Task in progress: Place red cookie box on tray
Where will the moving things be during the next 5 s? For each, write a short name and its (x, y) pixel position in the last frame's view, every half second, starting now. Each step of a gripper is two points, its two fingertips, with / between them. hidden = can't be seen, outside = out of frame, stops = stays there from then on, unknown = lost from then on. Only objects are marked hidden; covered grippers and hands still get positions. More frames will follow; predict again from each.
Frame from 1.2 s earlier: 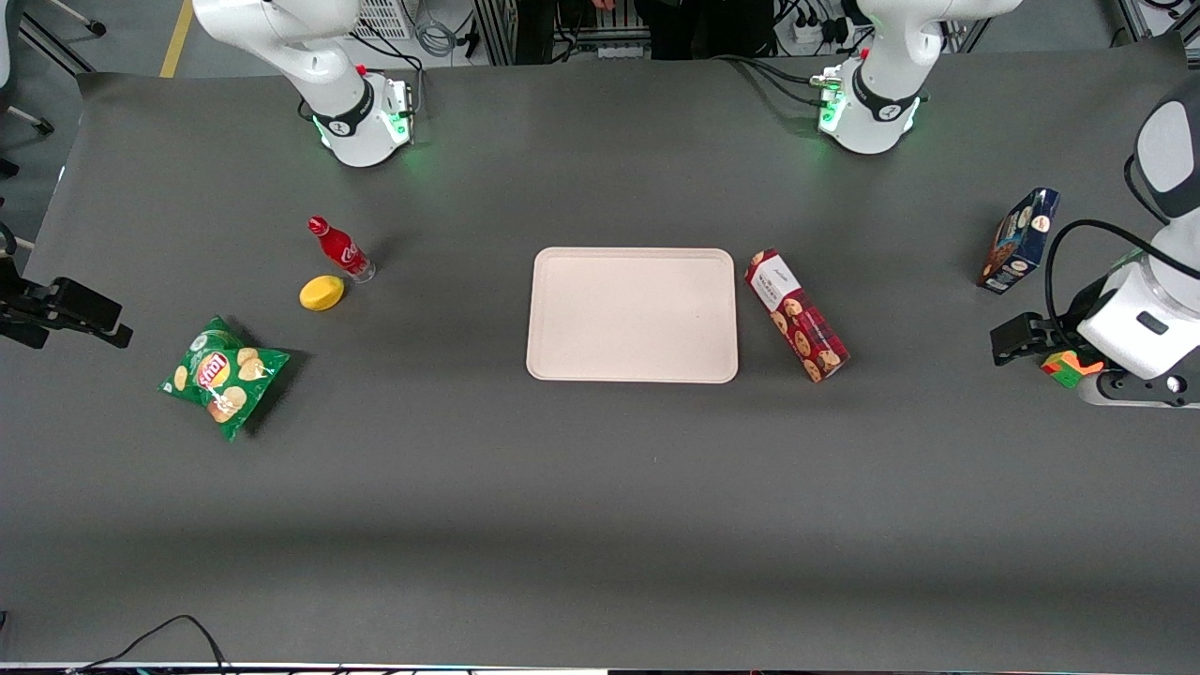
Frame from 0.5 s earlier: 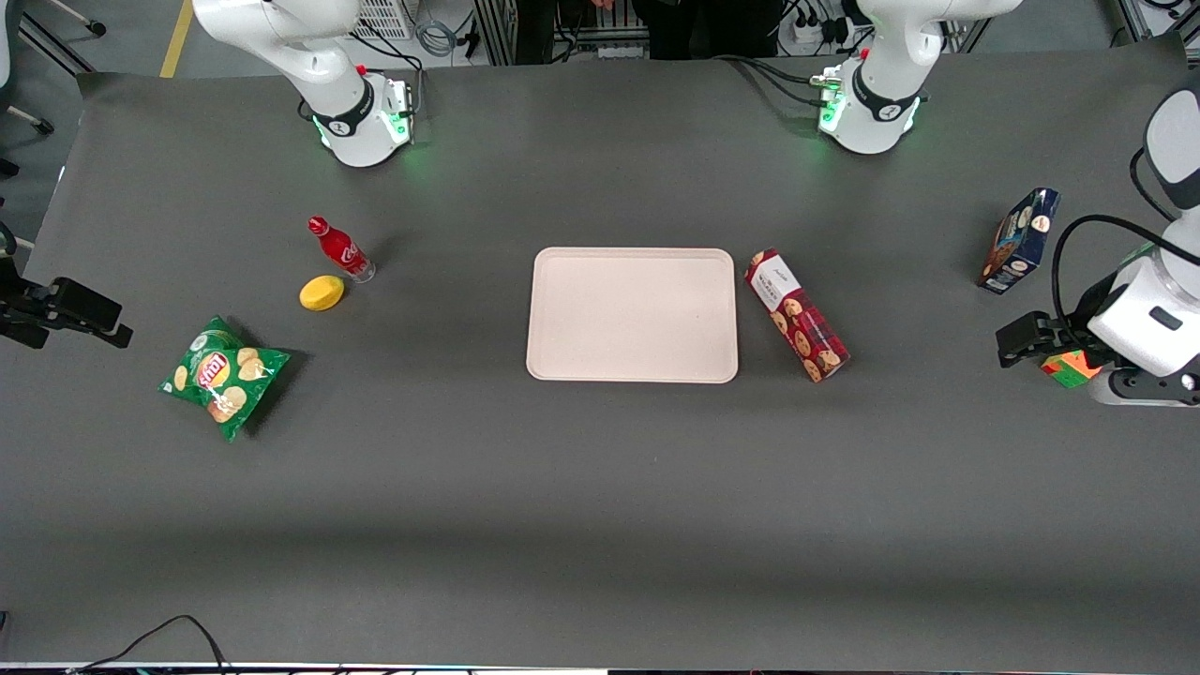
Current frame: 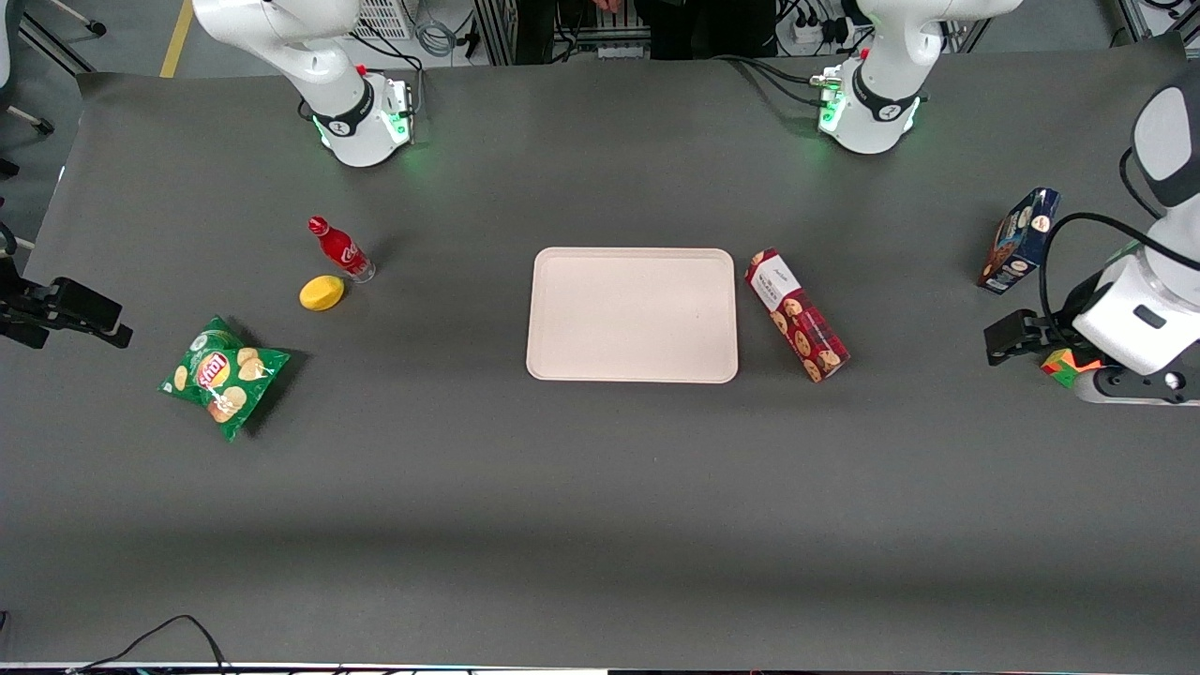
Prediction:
red cookie box: (797, 317) (797, 317) (797, 317) (797, 317) (797, 317) (797, 317) (797, 317) (797, 317) (791, 321) (806, 305) (825, 283)
gripper: (993, 358)/(1072, 359) (958, 347)/(1032, 348) (874, 308)/(935, 298) (832, 303)/(878, 279) (805, 310)/(846, 286) (792, 316)/(832, 292) (780, 321)/(818, 298) (769, 322)/(805, 302) (778, 321)/(789, 315) (794, 314)/(806, 308) (822, 286)/(837, 280)

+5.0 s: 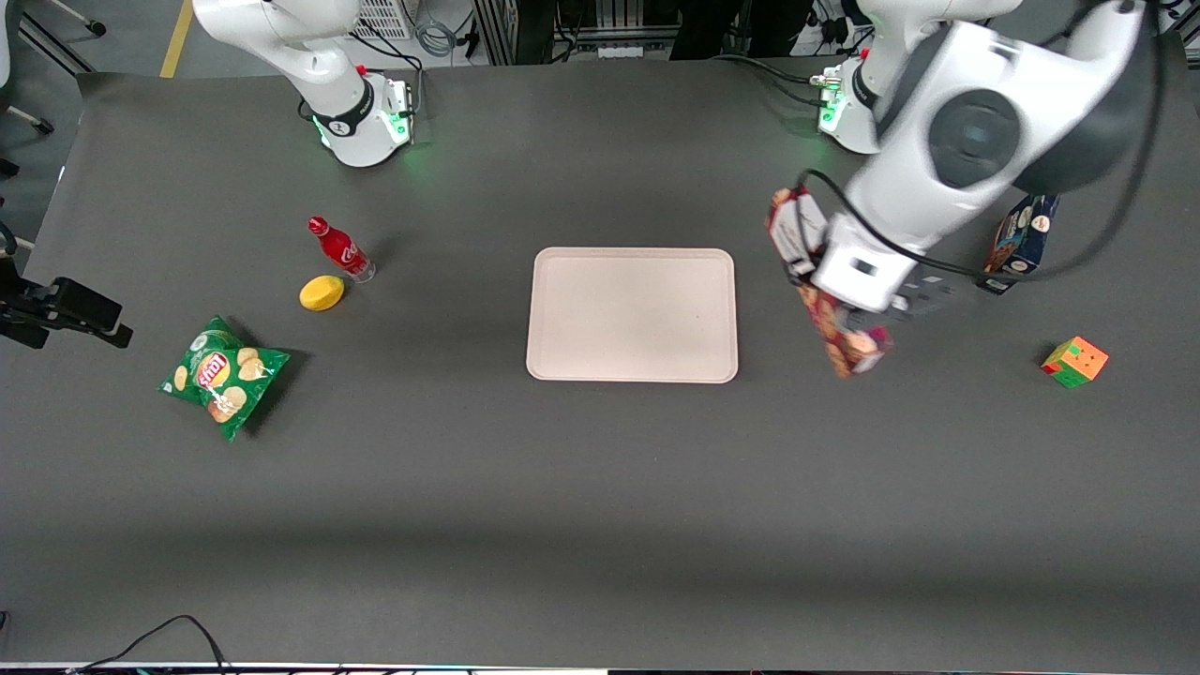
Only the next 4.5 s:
red cookie box: (827, 281) (741, 281) (684, 287) (685, 302) (693, 306) (700, 309) stops
gripper: (812, 282)/(827, 276) (697, 234)/(712, 234) (671, 270)/(684, 270) (674, 288)/(686, 288) (692, 300)/(703, 300) (692, 305)/(708, 304) (681, 307)/(728, 304) (684, 312)/(733, 309) (727, 270)/(793, 266) (880, 251)/(962, 245)

